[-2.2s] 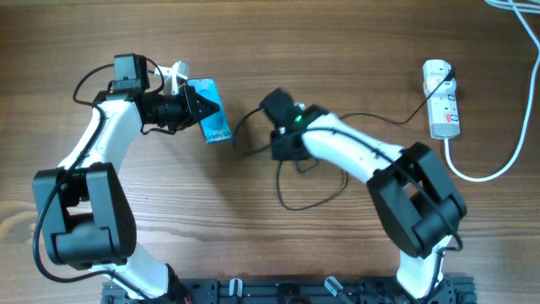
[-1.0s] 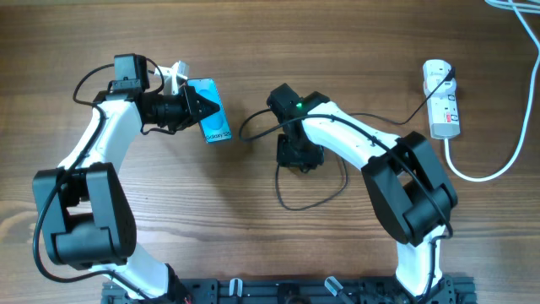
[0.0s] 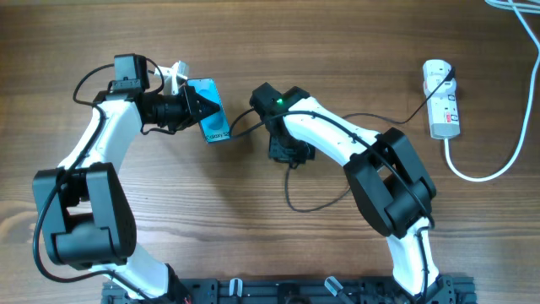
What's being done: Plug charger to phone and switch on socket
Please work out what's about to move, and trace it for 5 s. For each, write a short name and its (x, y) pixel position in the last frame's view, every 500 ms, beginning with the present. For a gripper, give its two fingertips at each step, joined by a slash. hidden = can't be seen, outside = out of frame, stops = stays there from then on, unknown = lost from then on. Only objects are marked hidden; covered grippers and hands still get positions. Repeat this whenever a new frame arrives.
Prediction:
blue-screen smartphone: (208, 111) (206, 111) (205, 111) (203, 110) (203, 109) (198, 110) stops
black charger cable plug: hidden hidden hidden (255, 144) (225, 146) hidden hidden hidden hidden hidden (248, 163)
robot's left gripper: (215, 107)/(215, 107) (215, 107)/(215, 107) (215, 108)/(215, 108) (201, 107)/(201, 107) (209, 105)/(209, 105) (199, 109)/(199, 108) (194, 110)/(194, 110) (194, 110)/(194, 110) (194, 110)/(194, 110) (194, 111)/(195, 111) (206, 107)/(207, 107)
robot's right gripper: (291, 160)/(297, 160) (284, 155)/(287, 155) (282, 158)/(282, 158) (240, 161)/(240, 161) (214, 159)/(214, 159) (240, 182)/(240, 182) (289, 175)/(298, 173) (284, 179)/(292, 178) (287, 180)/(292, 179) (288, 178)/(288, 178) (239, 170)/(239, 170)

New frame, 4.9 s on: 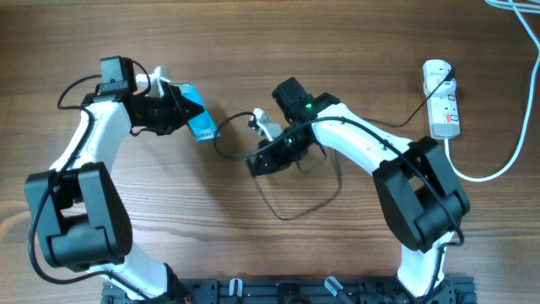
blue-screen smartphone: (195, 112) (199, 110) (203, 107) (204, 106) (203, 106) (202, 105) (201, 104) (199, 103) (196, 102) (201, 103) (218, 105)
black charger cable plug: (251, 164) (235, 159) (220, 155) (215, 150) (215, 147) (215, 145) (215, 143) (215, 141) (211, 137) (217, 139) (231, 142)
robot's left gripper: (199, 109)/(199, 109) (214, 101)/(214, 100) (212, 103)/(212, 103) (211, 104)/(212, 103) (210, 104)/(211, 104) (210, 104)/(210, 104) (208, 101)/(208, 101) (206, 99)/(206, 99) (202, 94)/(202, 94) (209, 107)/(209, 106) (225, 99)/(226, 99)
robot's right gripper: (253, 174)/(254, 174) (225, 162)/(225, 162) (217, 165)/(218, 165) (218, 159)/(218, 158) (219, 157)/(219, 157) (220, 156)/(220, 156) (220, 149)/(220, 149) (218, 145)/(218, 145) (214, 138)/(214, 138) (226, 126)/(244, 120) (227, 145)/(245, 138)

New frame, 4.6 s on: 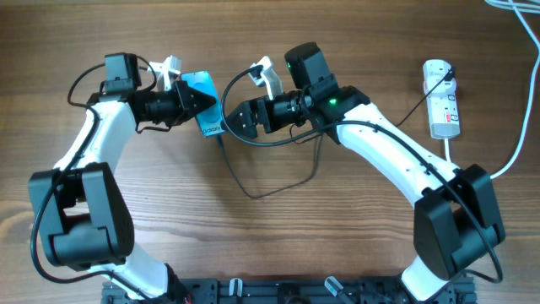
blue-screen smartphone: (203, 104) (223, 105) (228, 105) (229, 104) (229, 103) (229, 100) (226, 96) (227, 96) (231, 97) (234, 98) (238, 99)
black charger cable plug: (219, 140) (236, 142) (240, 143) (241, 142) (241, 142) (240, 140) (237, 137) (237, 137) (239, 139) (241, 141) (243, 143)
robot's left gripper: (211, 100)/(212, 100) (232, 103)/(232, 103) (233, 103)/(234, 103) (237, 102)/(237, 102) (237, 101)/(237, 100) (235, 97)/(235, 97) (233, 95)/(234, 95) (235, 97)/(235, 96) (239, 95)/(239, 95) (249, 99)/(249, 99) (248, 98)/(247, 98)
robot's right gripper: (223, 125)/(245, 117) (226, 154)/(244, 148) (231, 154)/(247, 150) (231, 157)/(238, 156) (234, 160)/(237, 159) (233, 154)/(233, 154) (231, 151)/(231, 151) (223, 143)/(245, 139) (257, 118)/(265, 117) (241, 121)/(244, 122) (241, 126)/(241, 126)

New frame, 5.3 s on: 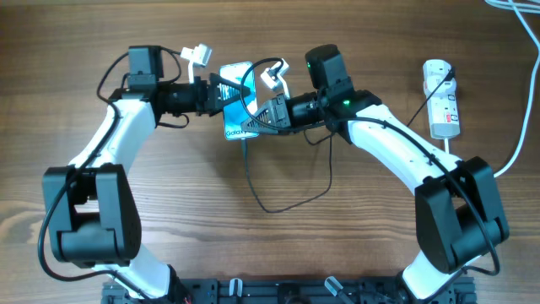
blue-screen smartphone: (240, 101) (262, 116) (264, 124) stops
black charger cable plug: (244, 144) (261, 153) (264, 160) (259, 160) stops
robot's left gripper: (240, 98)/(247, 92) (199, 99)/(225, 89) (196, 100)/(223, 90) stops
robot's right gripper: (243, 127)/(243, 127) (263, 138)/(263, 138) (264, 145)/(265, 146) (263, 144)/(269, 145) (265, 142)/(273, 143) (264, 143)/(277, 145) (279, 130)/(279, 130) (313, 84)/(347, 96) (338, 59)/(373, 76) (472, 62)/(502, 95) (494, 89)/(519, 124)

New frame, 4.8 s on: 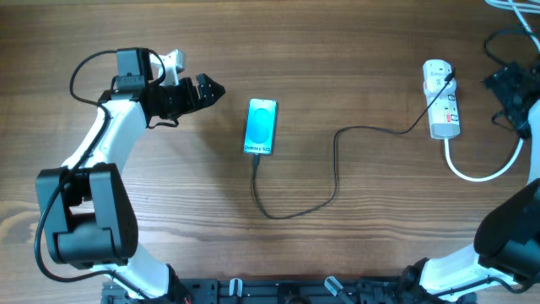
robot's left gripper: (195, 100)/(222, 90) (195, 100)/(222, 90) (195, 100)/(222, 90) (195, 100)/(222, 90) (195, 100)/(222, 90) (195, 100)/(222, 90) (195, 100)/(222, 90) (195, 100)/(222, 90) (195, 100)/(222, 90) (192, 92)/(220, 83) (179, 66)/(214, 66)
robot's right gripper: (497, 86)/(524, 121) (462, 101)/(487, 130) (461, 96)/(489, 123) (456, 100)/(485, 125) (454, 95)/(484, 118) (453, 98)/(484, 121) (450, 99)/(481, 122) (458, 93)/(493, 114) stops

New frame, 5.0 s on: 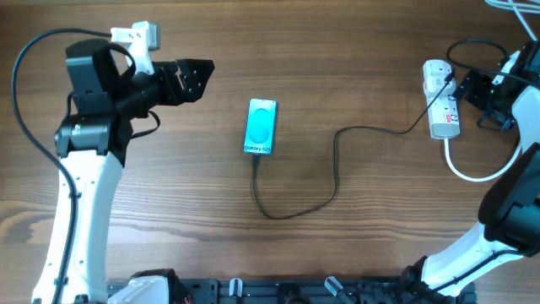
robot's left gripper: (179, 66)/(214, 66) (181, 113)/(216, 121) (163, 147)/(205, 154) (148, 163)/(191, 164) (139, 162)/(185, 163) stops
robot's right gripper: (458, 91)/(493, 112) (458, 91)/(493, 112) (458, 91)/(493, 112) (458, 91)/(493, 112) (458, 92)/(493, 112) (458, 92)/(493, 112) (471, 78)/(508, 99) (459, 49)/(503, 66) (417, 47)/(461, 58) (398, 62)/(441, 66) (355, 110)/(392, 108)

